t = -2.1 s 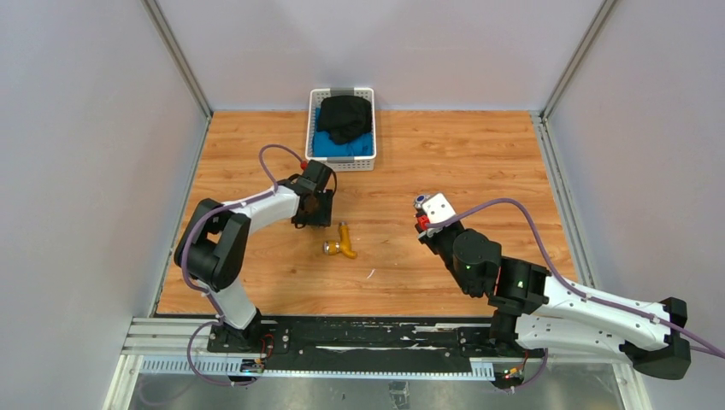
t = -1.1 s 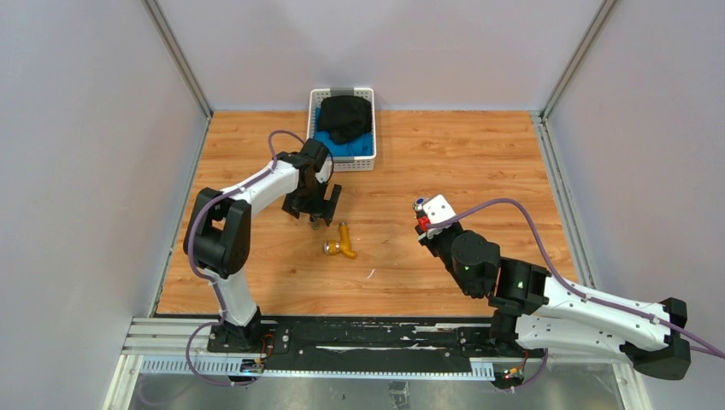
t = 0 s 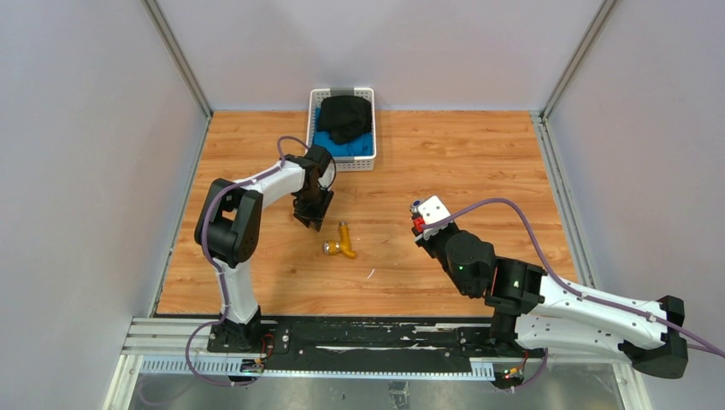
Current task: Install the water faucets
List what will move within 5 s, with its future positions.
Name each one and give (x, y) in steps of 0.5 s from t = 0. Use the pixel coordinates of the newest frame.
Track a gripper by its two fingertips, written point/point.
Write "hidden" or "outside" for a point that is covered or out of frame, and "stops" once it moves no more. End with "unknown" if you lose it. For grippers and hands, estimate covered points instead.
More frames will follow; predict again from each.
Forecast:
brown faucet with chrome knob: (418, 212) (418, 212) (419, 211) (415, 218) (408, 231) (402, 237) (385, 260) (389, 251) (396, 240) (402, 236) (412, 233)
small silver pipe fitting: (315, 221) (315, 221) (315, 221) hidden hidden (359, 198) (346, 220) (346, 218) (344, 216) hidden hidden
robot's left gripper: (309, 225)/(319, 228) (309, 225)/(321, 228) (311, 225)/(320, 227) (311, 224)/(320, 227) (326, 209)/(333, 210) (362, 198)/(364, 195) (346, 226)/(345, 224) (349, 233)/(350, 232) (331, 216)/(339, 219) (361, 207)/(367, 211) (359, 202)/(383, 218)
robot's right gripper: (420, 217)/(428, 211) (420, 217)/(428, 211) (420, 216)/(429, 211) (420, 217)/(429, 211) (405, 233)/(411, 225) (395, 243)/(399, 233) (384, 253)/(387, 244) (389, 248)/(391, 241) (402, 233)/(406, 225) (406, 233)/(410, 225) (415, 231)/(420, 223)

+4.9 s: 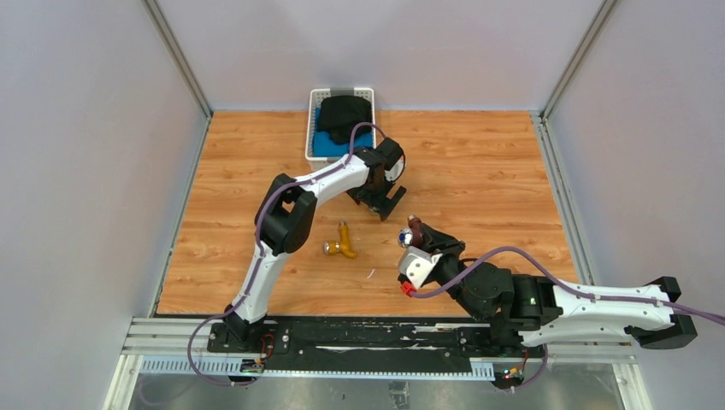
brown faucet with chrome knob: (412, 233) (410, 234) (422, 228) (427, 224) (426, 223) (425, 222) (409, 226) (381, 229) (349, 229) (331, 228) (326, 228)
small silver pipe fitting: hidden hidden (384, 198) (384, 198) (384, 198) (385, 198) (363, 160) (333, 155) (321, 171) (318, 181) (317, 183)
robot's left gripper: (359, 203)/(383, 218) (356, 193)/(381, 209) (372, 180)/(395, 198) (374, 185)/(392, 199) (379, 191)/(391, 201) (386, 197)/(388, 199) (366, 172)/(370, 169) (332, 154)/(333, 150) (324, 174)/(323, 169) (319, 179)/(318, 176) (318, 179)/(317, 176)
robot's right gripper: (415, 231)/(420, 223) (413, 233)/(418, 225) (422, 228)/(428, 220) (428, 226)/(434, 218) (428, 224)/(433, 216) (428, 223)/(434, 215) (420, 225)/(425, 217) (385, 224)/(387, 217) (357, 222)/(356, 220) (332, 212)/(331, 210) (328, 215)/(328, 213)

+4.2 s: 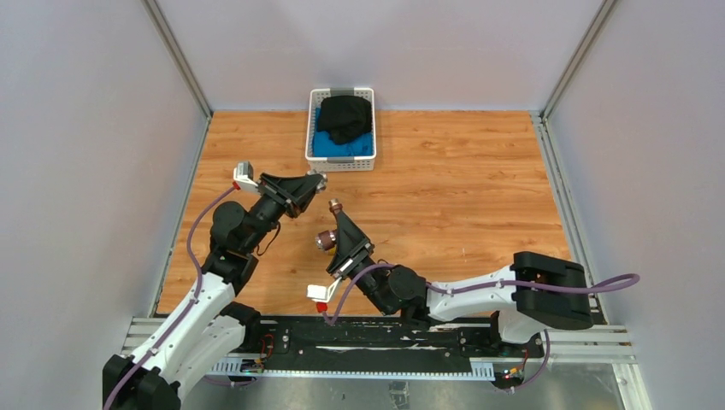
brown faucet with chrome knob: (333, 228) (329, 228) (324, 228) (320, 229) (319, 225) (319, 222) (318, 220) (315, 218) (312, 216) (308, 214) (308, 210)
small silver pipe fitting: (318, 180) (318, 182) (317, 184) (316, 186) (315, 185) (315, 184) (313, 183) (311, 182) (309, 181) (305, 180) (299, 179)
robot's left gripper: (321, 178)/(320, 174) (318, 179)/(317, 176) (318, 180)/(317, 177) (318, 184)/(318, 180) (318, 183)/(317, 180) (318, 183)/(318, 179) (320, 184)/(320, 180) (317, 183)/(317, 180) (313, 180)/(313, 177) (310, 179)/(310, 176) (306, 179)/(304, 176)
robot's right gripper: (338, 216)/(336, 214) (330, 215)/(329, 213) (325, 214)/(324, 211) (323, 217)/(322, 214) (324, 209)/(322, 205) (324, 209)/(322, 206) (325, 208)/(323, 204) (322, 207)/(321, 203) (319, 205)/(319, 201) (313, 204)/(317, 199) (310, 205)/(317, 198)

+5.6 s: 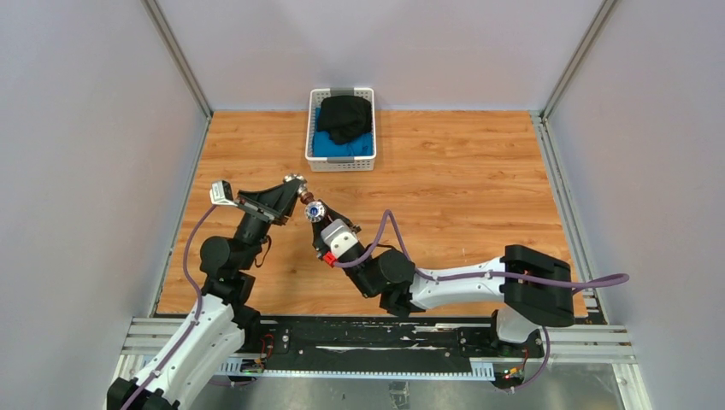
brown faucet with chrome knob: (314, 207) (319, 204) (318, 200) (317, 196) (321, 189) (326, 181) (329, 176) (355, 171) (426, 171) (476, 188) (486, 197)
small silver pipe fitting: (296, 182) (295, 182) (291, 180) (285, 179) (282, 179) (286, 179) (289, 179) (305, 182) (345, 195) (390, 210) hidden
robot's left gripper: (301, 181)/(299, 179) (300, 182)/(298, 180) (296, 178)/(293, 176) (289, 176)/(287, 175) (288, 174)/(286, 175) (290, 178)/(289, 179) (291, 178)/(291, 181) (299, 181)/(299, 185) (341, 191)/(344, 192) (390, 211)/(396, 213) (395, 212)/(402, 214)
robot's right gripper: (309, 205)/(318, 199) (311, 204)/(319, 197) (306, 198)/(314, 192) (301, 196)/(308, 190) (303, 192)/(308, 187) (308, 190)/(310, 186) (312, 185)/(311, 182) (322, 185)/(322, 182) (411, 179)/(419, 176) (469, 198)/(478, 198) (478, 208)/(488, 207)

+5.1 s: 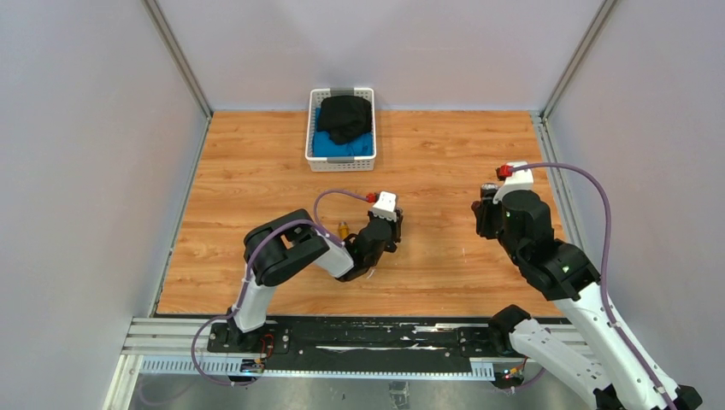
small silver pipe fitting: hidden (403, 217) (406, 213) hidden hidden hidden hidden (397, 225) (394, 231) hidden hidden
robot's left gripper: (396, 212)/(402, 214) (394, 221)/(405, 224) (391, 224)/(409, 228) (390, 201)/(413, 209) (401, 199)/(422, 212) (403, 212)/(408, 216) (388, 217)/(393, 219) (396, 226)/(402, 228) (390, 230)/(399, 233) (385, 228)/(407, 238) (379, 220)/(407, 234)

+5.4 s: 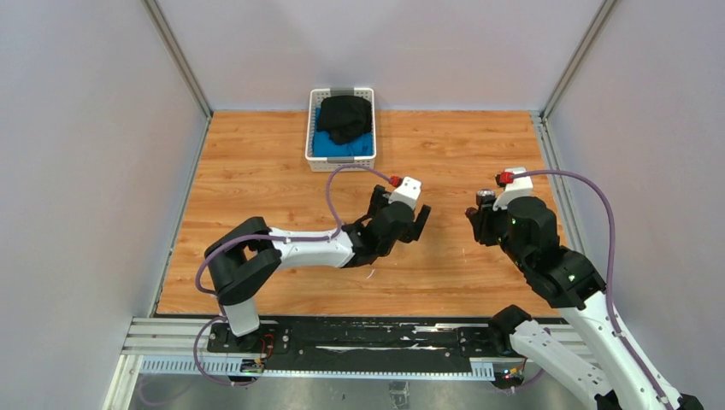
brown faucet with chrome knob: (481, 204) (480, 206) (481, 207) (481, 207) (479, 208) (462, 212) (425, 224) (392, 245) (374, 257) (364, 261) (364, 261)
small silver pipe fitting: hidden hidden hidden hidden hidden hidden (353, 195) (351, 212) (349, 220) stops
robot's left gripper: (387, 202)/(418, 215) (376, 214)/(403, 231) (380, 227)/(397, 240) (384, 230)/(395, 238) (388, 234)/(395, 239) (372, 202)/(380, 204) (353, 202)/(354, 200) (350, 219)/(350, 217) (350, 225)/(349, 224) (349, 229)/(348, 227) (350, 232)/(349, 230)
robot's right gripper: (473, 215)/(482, 213) (470, 218)/(479, 217) (472, 218)/(481, 217) (472, 219)/(480, 217) (473, 220)/(482, 219) (442, 229)/(449, 224) (419, 218)/(425, 209) (389, 239)/(393, 231) (375, 244)/(375, 240) (367, 245)/(368, 243) (365, 245)/(367, 243)

